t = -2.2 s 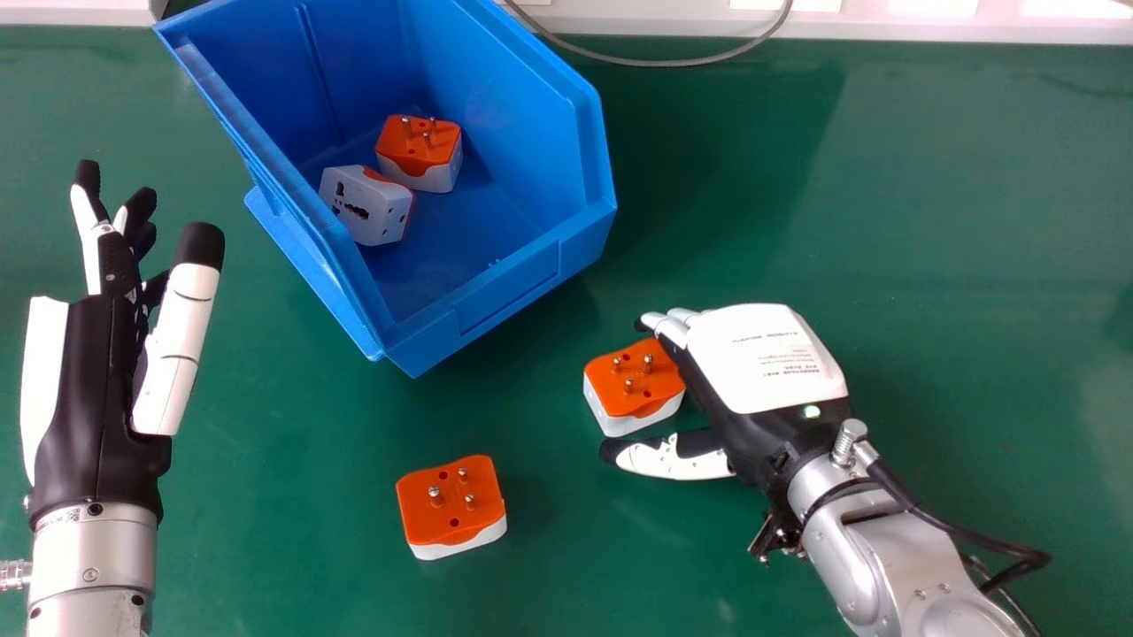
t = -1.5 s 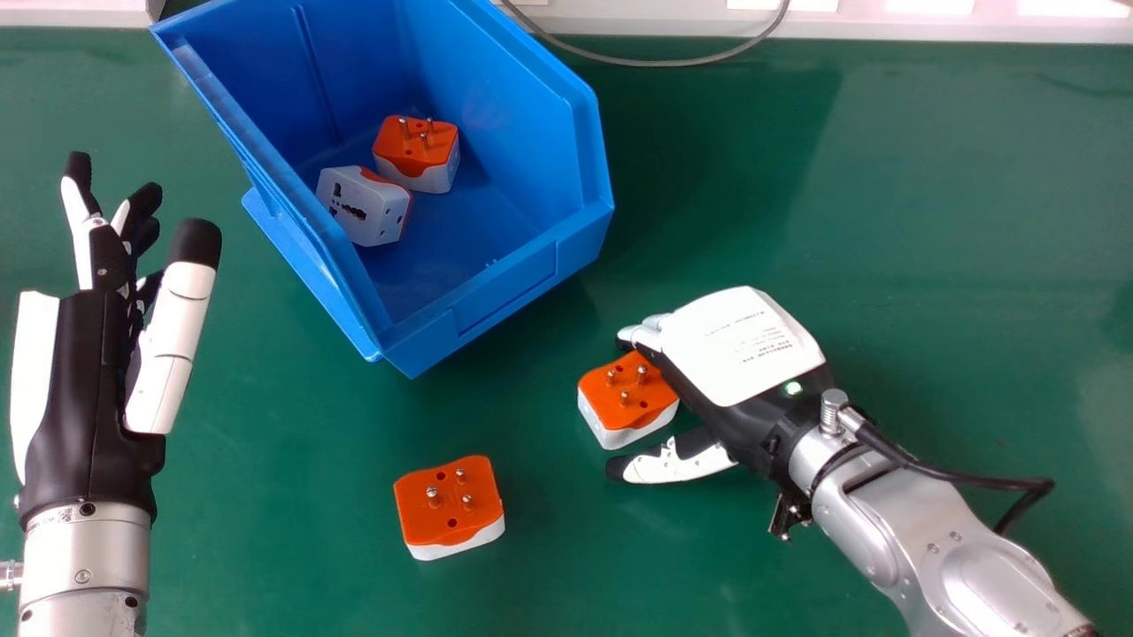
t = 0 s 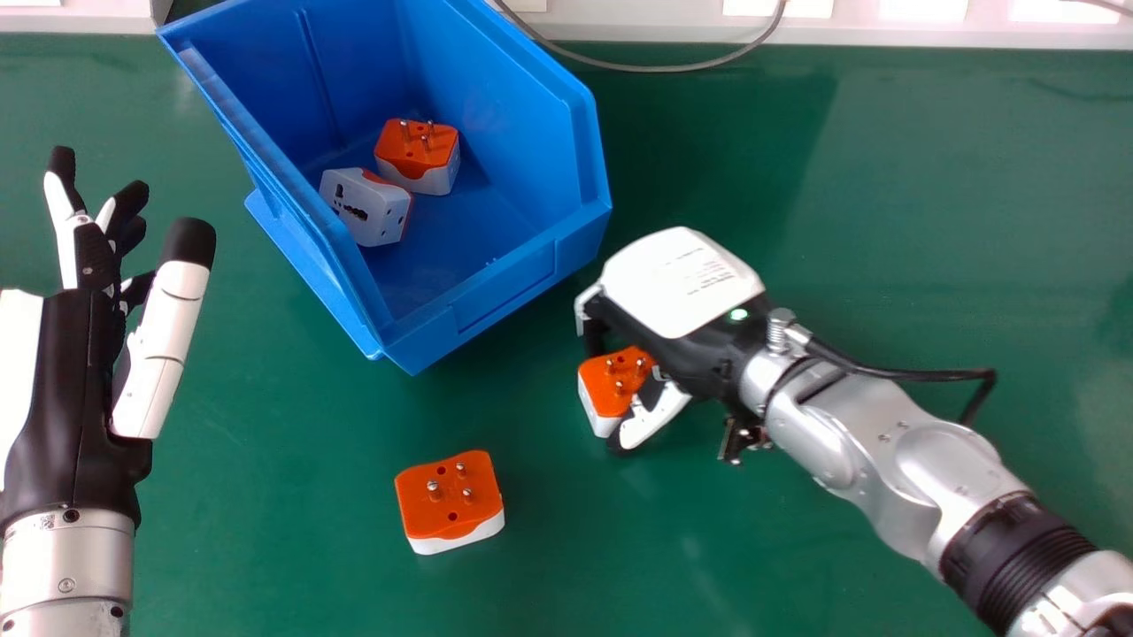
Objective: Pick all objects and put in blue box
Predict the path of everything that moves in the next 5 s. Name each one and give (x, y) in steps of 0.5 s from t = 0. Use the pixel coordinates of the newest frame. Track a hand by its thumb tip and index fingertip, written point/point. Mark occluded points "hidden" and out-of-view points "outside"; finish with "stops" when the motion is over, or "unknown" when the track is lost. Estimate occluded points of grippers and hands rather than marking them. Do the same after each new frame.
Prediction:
orange and white plug adapter: (627, 391) (635, 386) (645, 383) (657, 368) (590, 256) (524, 144) (468, 77) (418, 41) (442, 73) (476, 200) (476, 215)
orange and white plug adapter: (366, 205) (366, 205) (366, 205) (366, 205) (366, 205) (366, 205) (366, 205) (366, 205) (360, 204) (336, 198) (336, 199)
left robot hand: (193, 228)/(62, 156) (193, 223)/(64, 150) (196, 221)/(70, 151) (196, 221)/(73, 154) (201, 223)/(76, 154) (205, 226)/(78, 154) (214, 230)/(87, 156) (227, 235)/(99, 159) stops
right robot hand: (616, 444)/(593, 345) (623, 444)/(589, 349) (631, 438)/(602, 344) (644, 419)/(616, 324) (572, 315)/(548, 207) (500, 210)/(480, 91) (443, 142)/(429, 29) (397, 99)/(390, 4) (411, 98)/(402, 3) (394, 82)/(400, 0) (360, 74)/(438, 4)

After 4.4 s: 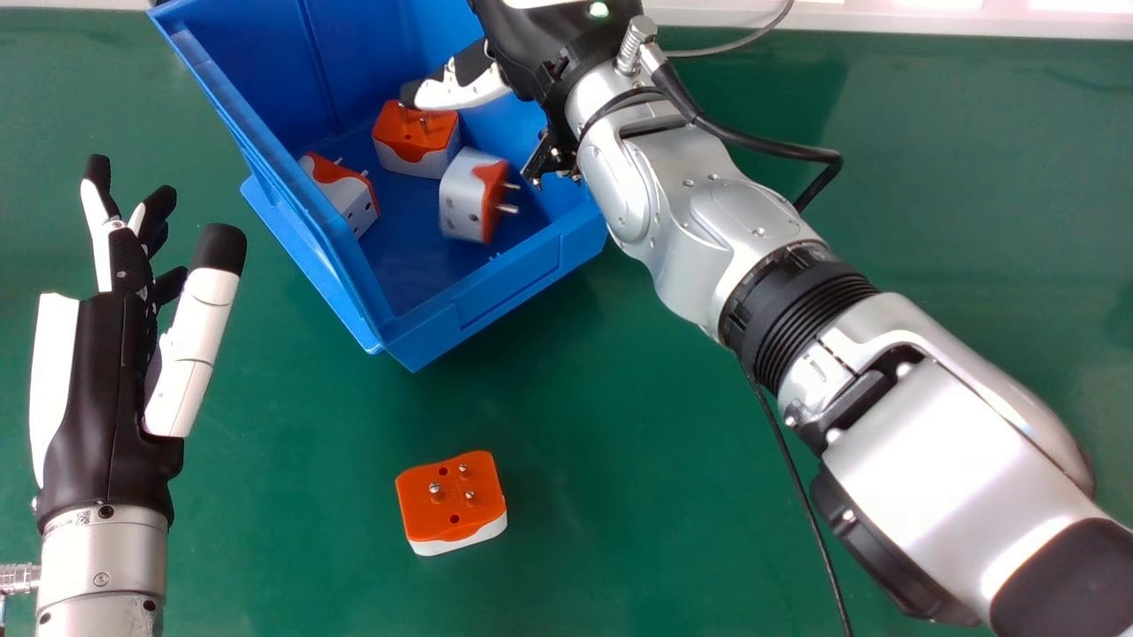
orange and white plug adapter: (476, 196) (476, 214) stops
right robot hand: (407, 94)/(397, 0) (340, 37)/(416, 0) (440, 221)/(524, 21) (472, 468)/(508, 233) (452, 555)/(468, 349) (424, 598)/(429, 428) (428, 598)/(421, 447) (442, 588)/(431, 445) (450, 580)/(438, 441) (443, 579)/(432, 444) (437, 570)/(426, 447)

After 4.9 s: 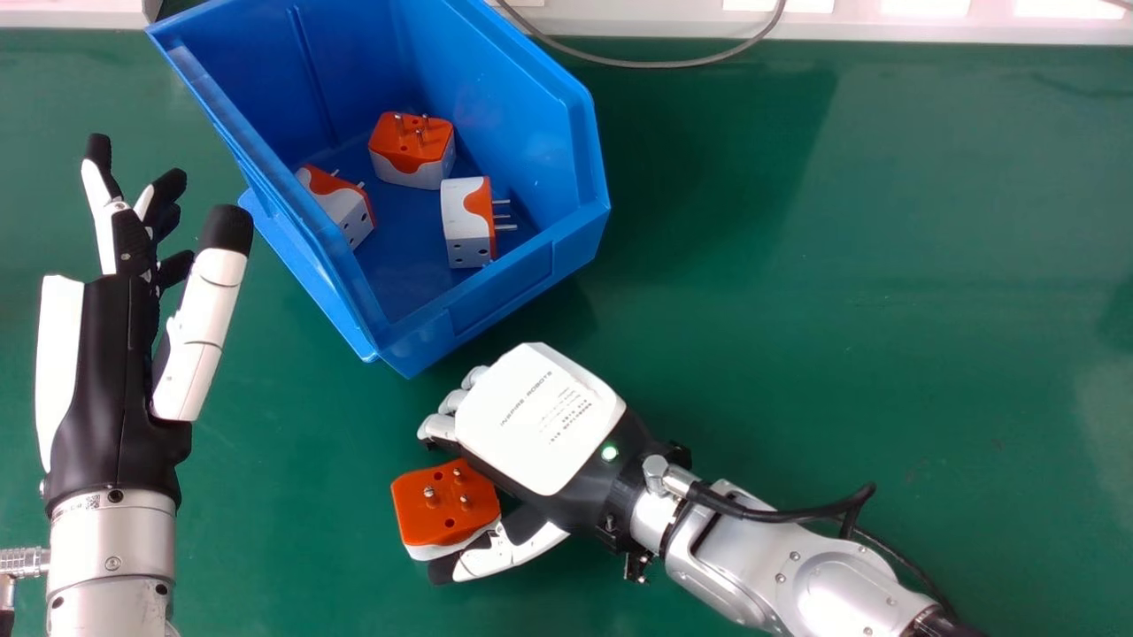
orange and white plug adapter: (446, 508) (446, 505) (439, 507) (453, 507) (516, 461) (513, 290) (486, 156) (422, 103) (384, 87) (381, 203) (381, 250)
orange and white plug adapter: (336, 205) (336, 205) (336, 205) (336, 205) (336, 205) (336, 205) (336, 205) (336, 205) (334, 204) (319, 200) (313, 198)
orange and white plug adapter: (418, 150) (418, 150) (418, 150) (418, 150) (418, 150) (418, 150) (418, 150) (418, 150) (415, 148) (399, 134) (393, 129)
left robot hand: (230, 214)/(99, 142) (228, 213)/(97, 140) (227, 211)/(95, 139) (228, 210)/(95, 138) (228, 209)/(98, 137) (228, 211)/(99, 142) (229, 215)/(99, 148) (232, 230)/(101, 160) (241, 236)/(107, 161) stops
right robot hand: (436, 572)/(427, 446) (444, 563)/(425, 452) (449, 559)/(416, 464) (470, 557)/(431, 469) (528, 517)/(495, 422) (521, 350)/(493, 247) (489, 219)/(471, 110) (429, 163)/(411, 57) (379, 117)/(371, 12) (317, 89)/(353, 4) (308, 74)/(389, 0)

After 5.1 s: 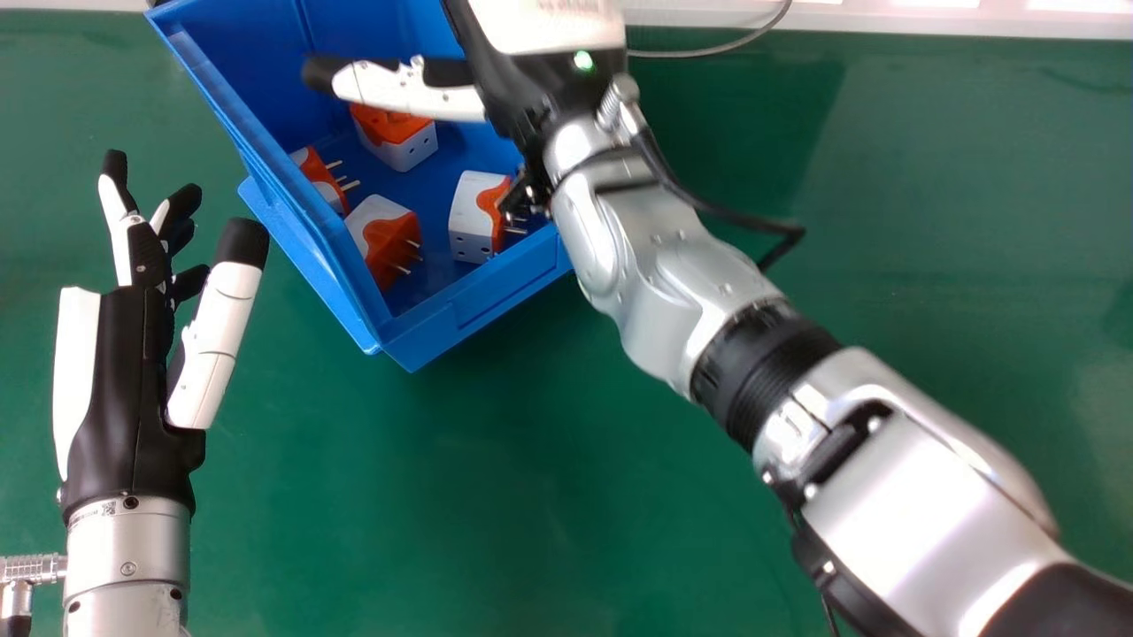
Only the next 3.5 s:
left robot hand: (246, 228)/(115, 159) (233, 225)/(102, 158) (229, 223)/(99, 157) (225, 224)/(95, 157) (227, 232)/(95, 163) (249, 244)/(113, 167) (239, 272)/(103, 193) (234, 290)/(100, 213)
right robot hand: (312, 73)/(398, 0) (411, 113)/(538, 0) (613, 229)/(755, 66) (749, 289)/(887, 155) (788, 302)/(910, 192) (842, 287)/(920, 198) (854, 312)/(903, 232) (852, 325)/(891, 244)

